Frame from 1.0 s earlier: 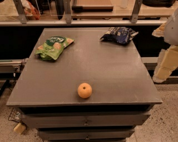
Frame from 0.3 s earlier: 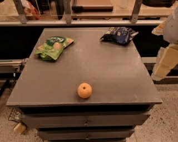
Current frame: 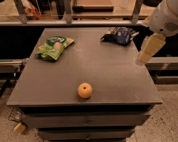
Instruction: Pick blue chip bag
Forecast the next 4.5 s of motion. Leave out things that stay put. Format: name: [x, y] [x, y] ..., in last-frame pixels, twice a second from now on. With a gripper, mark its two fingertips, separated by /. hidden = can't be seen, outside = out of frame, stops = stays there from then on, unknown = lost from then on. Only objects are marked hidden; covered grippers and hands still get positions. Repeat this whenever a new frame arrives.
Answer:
blue chip bag: [119, 35] [119, 35] [119, 35] [119, 35] [119, 35] [119, 35] [119, 35] [119, 35] [118, 31] [117, 26]
robot gripper: [139, 64]/[142, 24] [128, 54]/[134, 20] [121, 49]/[129, 21] [117, 46]/[125, 25] [112, 42]/[121, 30] [111, 40]/[120, 29] [110, 37]/[118, 29] [113, 36]/[117, 30] [115, 32]/[117, 29] [113, 27]/[115, 24]

